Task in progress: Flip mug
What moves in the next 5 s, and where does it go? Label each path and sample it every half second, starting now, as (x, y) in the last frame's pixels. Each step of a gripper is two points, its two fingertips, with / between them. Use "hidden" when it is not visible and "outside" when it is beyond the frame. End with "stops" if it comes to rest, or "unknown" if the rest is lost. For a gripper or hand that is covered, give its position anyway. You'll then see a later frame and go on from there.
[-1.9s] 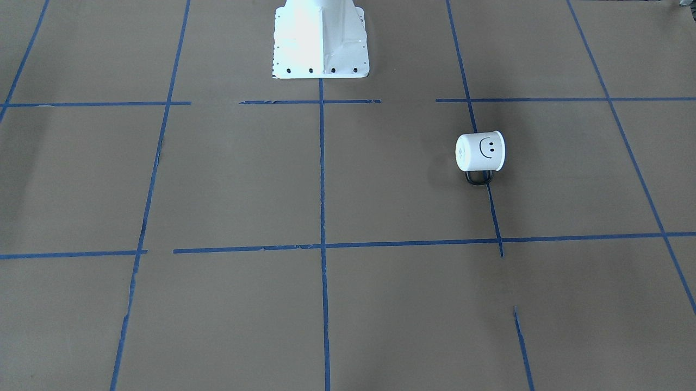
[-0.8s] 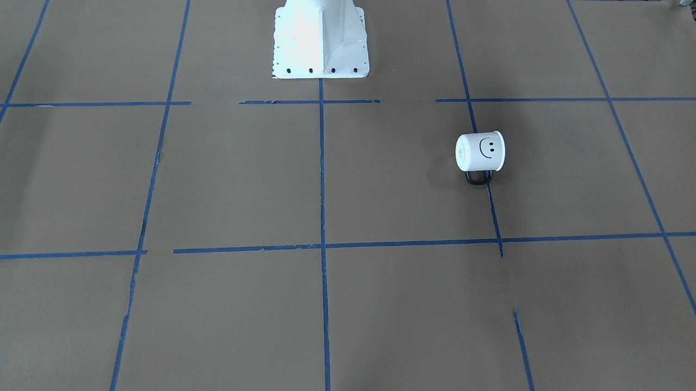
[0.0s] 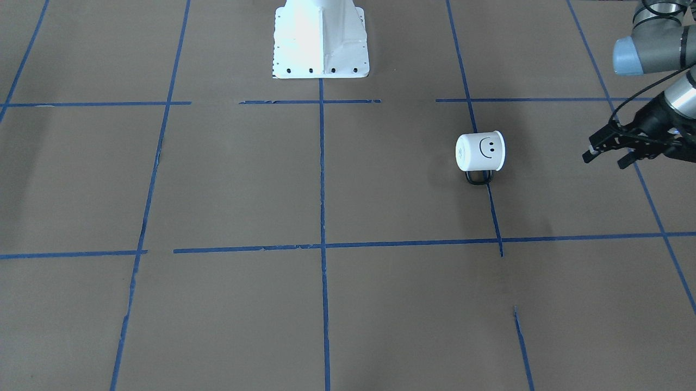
white smiley mug with black handle: (480, 153) (480, 153) (480, 153) (480, 153) (479, 153) (479, 152) (478, 152) (478, 152) (478, 152) (467, 154) (433, 168)
robot's left gripper: (621, 165)/(588, 160) (536, 154)/(511, 148) (512, 147)/(494, 136) (512, 152)/(497, 137) (499, 152)/(486, 135) (484, 145)/(474, 126) (478, 144)/(471, 130) (482, 149)/(476, 138) (481, 149)/(477, 142) (463, 147)/(463, 146) (428, 159)/(427, 159)

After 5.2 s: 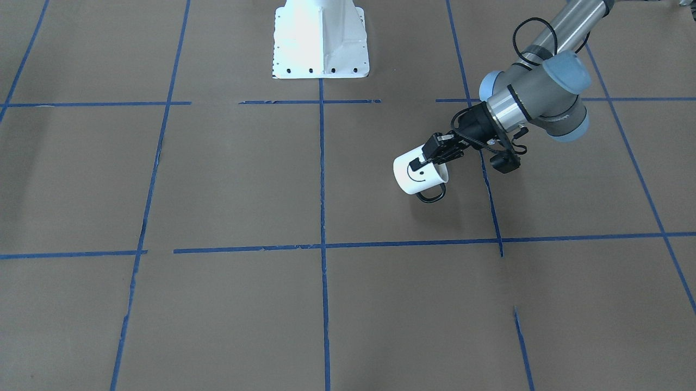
white smiley mug with black handle: (421, 173) (379, 175) (340, 176) (328, 167) stops
robot's left gripper: (413, 169)/(412, 169) (368, 191)/(367, 191) (326, 173)/(324, 173) (314, 172)/(312, 173) (314, 173)/(312, 174) (318, 176)/(309, 179) (326, 159)/(291, 170) (380, 143)/(341, 147) (512, 164)/(467, 162) (689, 163)/(634, 155) outside

